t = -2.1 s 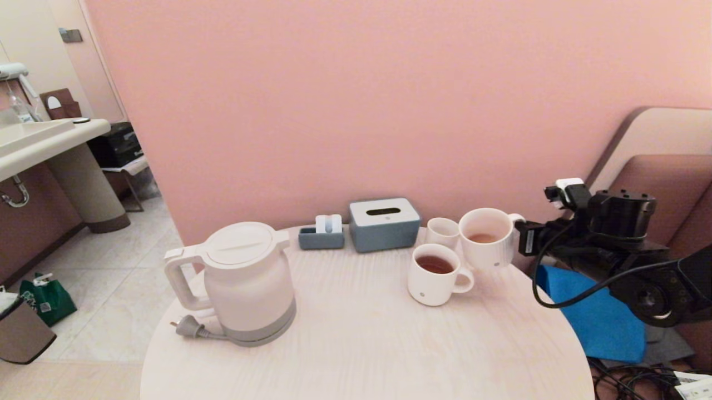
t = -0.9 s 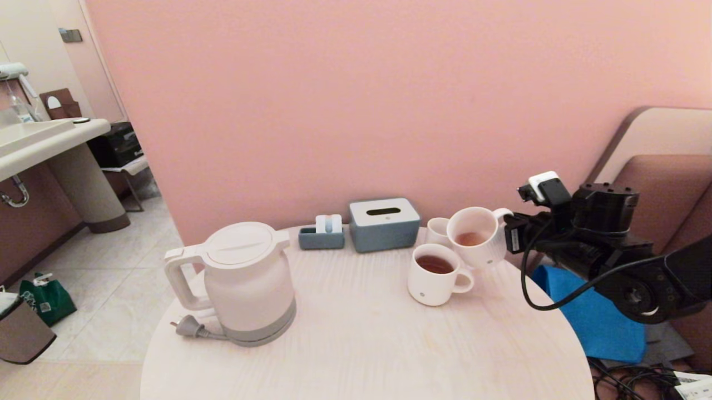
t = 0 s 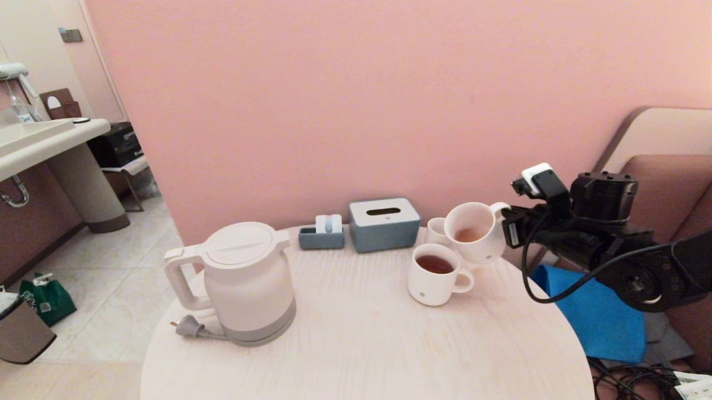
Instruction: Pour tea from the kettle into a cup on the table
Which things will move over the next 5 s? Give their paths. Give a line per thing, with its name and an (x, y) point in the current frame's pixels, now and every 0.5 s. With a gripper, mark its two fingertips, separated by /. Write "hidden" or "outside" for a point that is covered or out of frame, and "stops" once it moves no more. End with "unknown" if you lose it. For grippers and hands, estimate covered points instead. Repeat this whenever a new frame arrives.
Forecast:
robot's right gripper: (508, 205)/(510, 204) (506, 206)/(508, 205) (505, 206)/(507, 205) (502, 204)/(504, 203) (503, 203)/(505, 202) (507, 201)/(509, 201) (508, 199)/(509, 198) (503, 200)/(505, 199) (502, 199)/(503, 197) (502, 199)/(503, 198) (500, 192)/(502, 191)

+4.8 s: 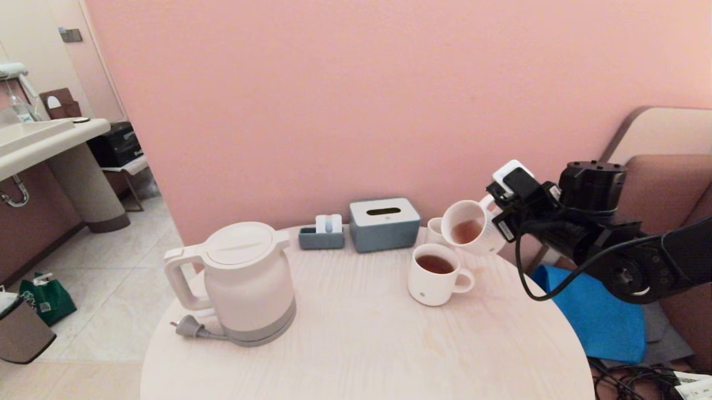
robot's right gripper: (502, 193)/(504, 192) (497, 193)/(498, 192) (493, 195)/(495, 193) (493, 193)/(495, 191) (493, 192)/(494, 191) (492, 191)/(494, 190) (491, 189)/(492, 187) stops

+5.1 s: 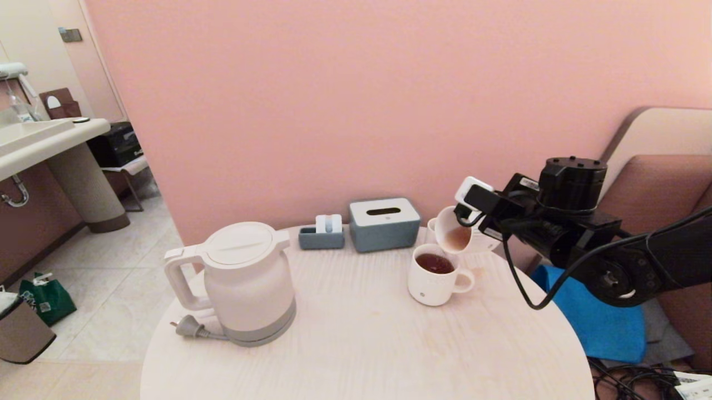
white mug with tea: (466, 230) (466, 230) (464, 230) (462, 231) (461, 232) (461, 232) (460, 232) (459, 233) (459, 233) (465, 232) (475, 243)
robot's right gripper: (488, 188)/(489, 186) (488, 188)/(489, 186) (485, 187)/(486, 186) (483, 188)/(484, 186) (481, 189)/(482, 187) (480, 188)/(481, 187) (479, 188)/(480, 186) (477, 189)/(478, 187) (477, 190)/(478, 189) (488, 190)/(489, 189) (502, 193)/(504, 192)

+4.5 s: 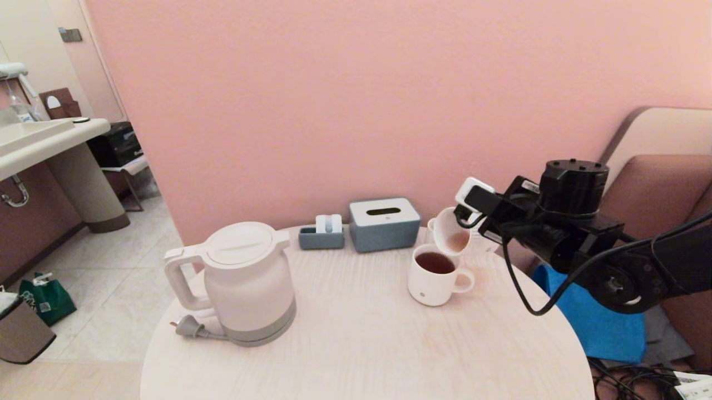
white mug with tea: (465, 232) (476, 243) (486, 254) (495, 268) (497, 292) (498, 316) (496, 333) (484, 333) (475, 332) stops
robot's right gripper: (489, 190)/(490, 189) (503, 194)/(504, 193) (519, 213)/(521, 212) (536, 240)/(538, 239) (551, 262)/(553, 262) (550, 290)/(552, 289) (534, 309)/(535, 309) (524, 311)/(526, 311) (516, 329)/(518, 329) (515, 332)/(517, 332) (507, 335)/(525, 337)

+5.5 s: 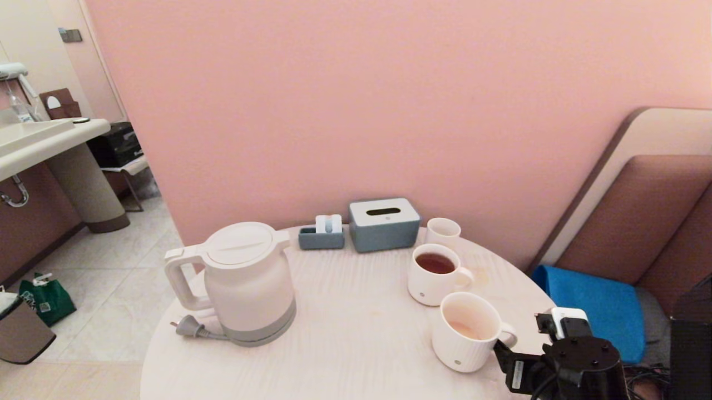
robot's right gripper: (496, 335)/(542, 340) (500, 345)/(557, 348) (509, 352)/(573, 354) (543, 339)/(616, 338) (687, 354)/outside outside outside outside outside outside outside

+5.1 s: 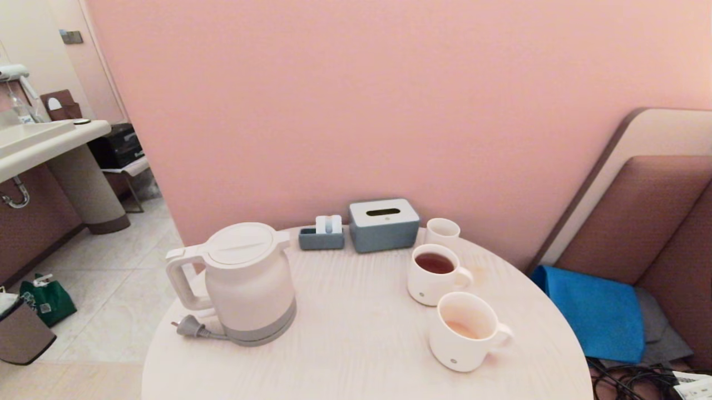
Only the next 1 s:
white mug with tea: (465, 331) (457, 350) (455, 356)

